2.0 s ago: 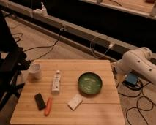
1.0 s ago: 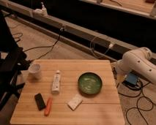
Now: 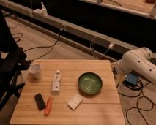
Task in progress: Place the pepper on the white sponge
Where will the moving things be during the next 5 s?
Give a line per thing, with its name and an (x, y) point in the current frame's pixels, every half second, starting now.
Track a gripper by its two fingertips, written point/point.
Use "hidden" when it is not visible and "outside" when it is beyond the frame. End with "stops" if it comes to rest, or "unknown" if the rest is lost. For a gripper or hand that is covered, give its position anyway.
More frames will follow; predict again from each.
robot's right gripper: (117, 82)/(111, 65) (108, 81)/(99, 66) (93, 87)/(81, 75) (88, 92)/(74, 82) (85, 94)/(70, 85) (76, 96)/(61, 88) (61, 105)/(44, 100) (61, 105)/(44, 100) (59, 106)/(43, 99) (58, 106)/(43, 99) (51, 106)/(45, 103)

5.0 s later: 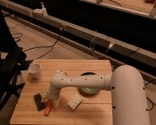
orange-red pepper: (48, 107) (48, 106) (49, 102) (58, 100) (66, 99) (72, 98) (78, 97) (76, 98) (75, 100) stops
black rectangular bar: (39, 102) (49, 79) (46, 79) stops
robot's right gripper: (51, 106)/(45, 103) (51, 102)/(50, 102) (53, 99)/(52, 98) (65, 96)/(64, 96) (70, 95)/(69, 95) (80, 94)/(79, 93) (86, 98)/(80, 92) (81, 98)/(77, 93) (83, 103)/(73, 91) (84, 104)/(73, 91) (88, 102)/(76, 88)

